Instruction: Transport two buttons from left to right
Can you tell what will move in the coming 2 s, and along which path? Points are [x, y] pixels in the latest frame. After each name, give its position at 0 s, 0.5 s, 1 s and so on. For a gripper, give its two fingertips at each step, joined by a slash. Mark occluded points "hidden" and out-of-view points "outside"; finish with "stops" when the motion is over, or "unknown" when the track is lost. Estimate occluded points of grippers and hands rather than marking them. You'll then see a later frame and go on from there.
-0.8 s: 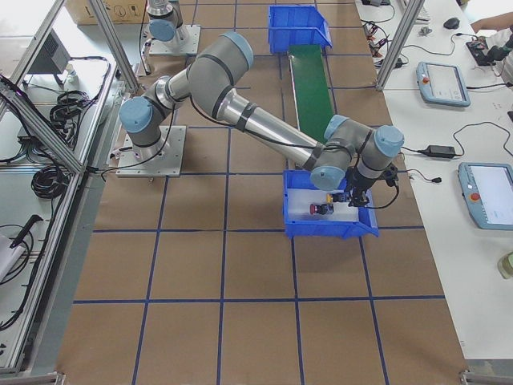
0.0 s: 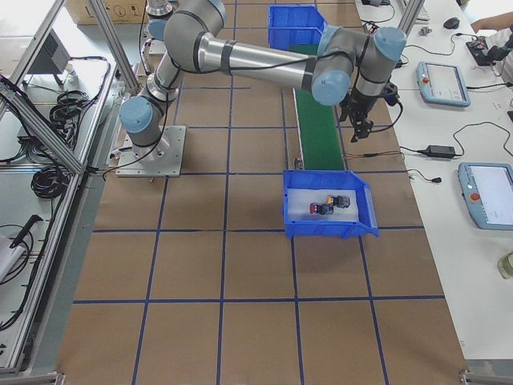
robot's right gripper: [343, 122]/[353, 142] [313, 67]/[323, 84] [281, 46]/[290, 61] [279, 46]/[284, 60] [284, 45]/[288, 60]

